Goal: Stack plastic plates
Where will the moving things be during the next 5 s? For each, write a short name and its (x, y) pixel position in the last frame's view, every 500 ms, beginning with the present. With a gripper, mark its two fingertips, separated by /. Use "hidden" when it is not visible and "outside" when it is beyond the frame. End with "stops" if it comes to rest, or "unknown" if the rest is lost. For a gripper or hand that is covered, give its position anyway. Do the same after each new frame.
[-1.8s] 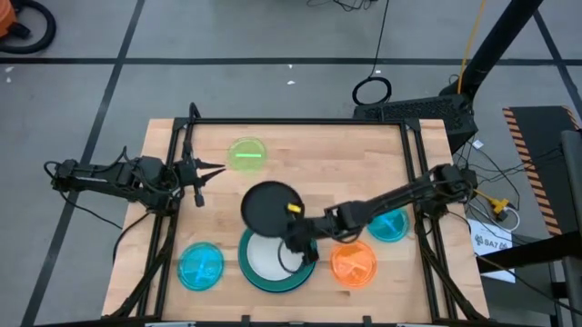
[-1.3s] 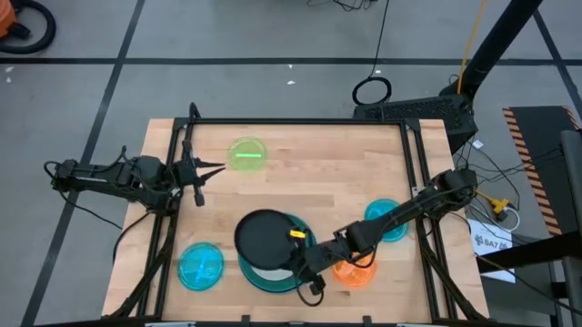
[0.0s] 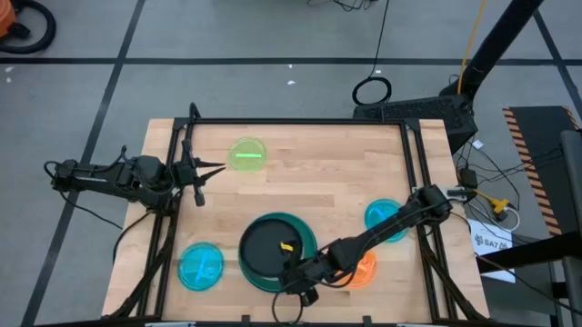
robot's left gripper: (226, 165)/(226, 168) (226, 165)/(226, 168) (226, 165)/(226, 168) (226, 165)/(226, 168) (226, 165)/(226, 168) (226, 165)/(226, 168) (226, 165)/(226, 168) (226, 165)/(226, 168) (226, 165)/(226, 168) (225, 162)/(225, 165) (234, 155)/(235, 157)
robot's right gripper: (281, 275)/(281, 274) (286, 277)/(286, 276) (286, 277)/(286, 276) (284, 277)/(283, 275) (282, 273)/(282, 271) (282, 275)/(281, 265) (279, 264)/(280, 256) (292, 253)/(292, 244) (304, 220)/(303, 212) (315, 192)/(315, 184) (314, 156)/(315, 148)

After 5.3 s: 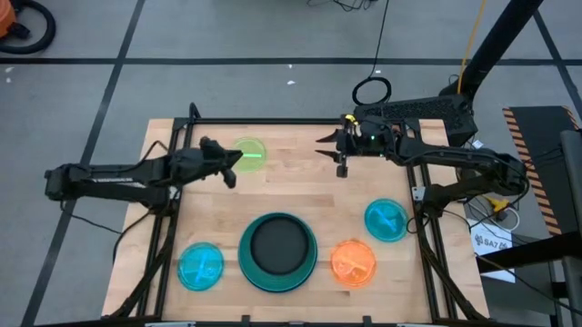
robot's left gripper: (242, 151)/(244, 153) (236, 143)/(238, 144) (226, 140)/(228, 142) (227, 137)/(229, 138) (230, 137)/(232, 138) (232, 140)/(234, 141) (230, 143)/(231, 144) (224, 141)/(226, 142) (224, 144)/(226, 145) (220, 138)/(222, 140) (225, 137)/(226, 138)

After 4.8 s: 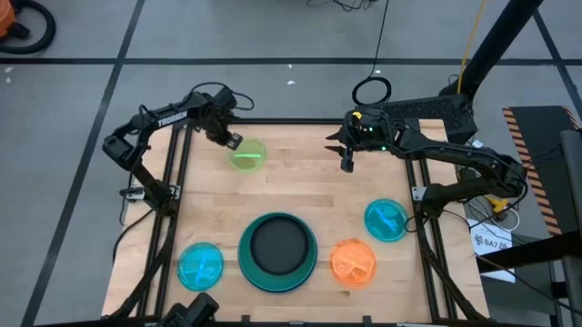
robot's left gripper: (223, 143)/(225, 144) (223, 139)/(225, 140) (224, 142)/(226, 143) (227, 144)/(229, 145) (226, 145)/(228, 147) (222, 143)/(230, 149) (230, 144)/(237, 149) (227, 143)/(234, 148) (231, 147)/(234, 150) (233, 145)/(233, 145) (233, 135)/(233, 135)

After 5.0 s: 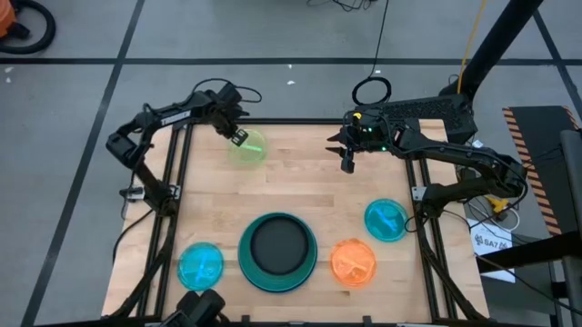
translucent green plate: (248, 147) (256, 144) (273, 182) (276, 223) (278, 234) (279, 238) (279, 240) stops
robot's left gripper: (233, 135)/(233, 135) (240, 132)/(240, 132) (257, 165)/(257, 165) (260, 202)/(260, 202) (266, 217)/(266, 217) (267, 220)/(267, 220) (266, 219)/(267, 221) (266, 218)/(267, 222) (267, 211)/(268, 215) (259, 196)/(259, 200) (260, 185)/(260, 189)
robot's right gripper: (326, 147)/(327, 140) (326, 148)/(327, 140) (327, 149)/(328, 142) (327, 150)/(328, 143) (327, 151)/(329, 144) (328, 151)/(329, 144) (328, 151)/(329, 144) (328, 151)/(329, 144) (328, 151)/(329, 145) (323, 175)/(323, 168) (322, 194)/(324, 189)

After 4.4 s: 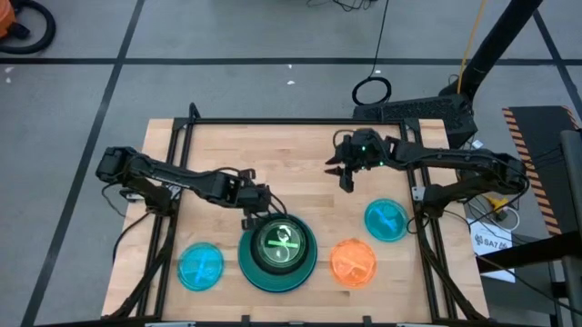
translucent blue plate: (387, 220) (387, 220) (387, 220) (387, 220) (387, 220) (387, 220) (387, 220) (387, 220) (384, 215) (357, 208) (316, 200)
robot's left gripper: (261, 197)/(261, 202) (259, 189)/(259, 193) (258, 161)/(258, 165) (236, 152)/(237, 157) (229, 153)/(231, 158) stops
robot's right gripper: (324, 171)/(325, 164) (321, 190)/(323, 185) (333, 207)/(337, 204) (357, 214)/(363, 211) (361, 224)/(367, 222) (361, 221)/(368, 219) (362, 220)/(368, 217) (359, 222)/(365, 219) (360, 221)/(363, 220) (352, 216)/(352, 216) (321, 208)/(321, 208)

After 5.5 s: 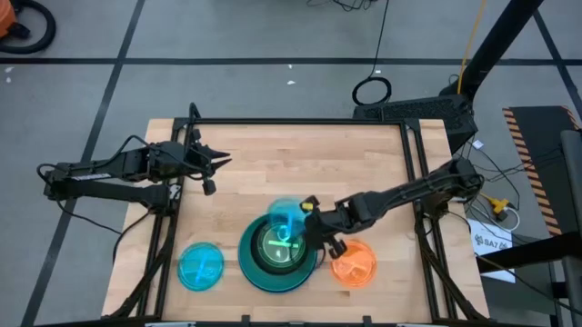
translucent blue plate: (288, 219) (285, 236) (283, 240) stops
robot's left gripper: (230, 154)/(231, 158) (230, 154)/(231, 158) (230, 154)/(231, 158) (230, 154)/(231, 158) (230, 154)/(231, 158) (230, 154)/(231, 158) (230, 154)/(231, 158) (229, 157)/(230, 161) (230, 170)/(232, 173) (230, 205)/(231, 209) (217, 219)/(218, 224)
robot's right gripper: (308, 231)/(308, 231) (309, 243)/(309, 243) (306, 247)/(306, 247) (304, 250)/(303, 249) (300, 251)/(299, 249) (302, 252)/(296, 244) (304, 230)/(301, 223) (321, 208)/(320, 203) (318, 213)/(318, 209) (317, 221)/(316, 217) (309, 219)/(309, 215)

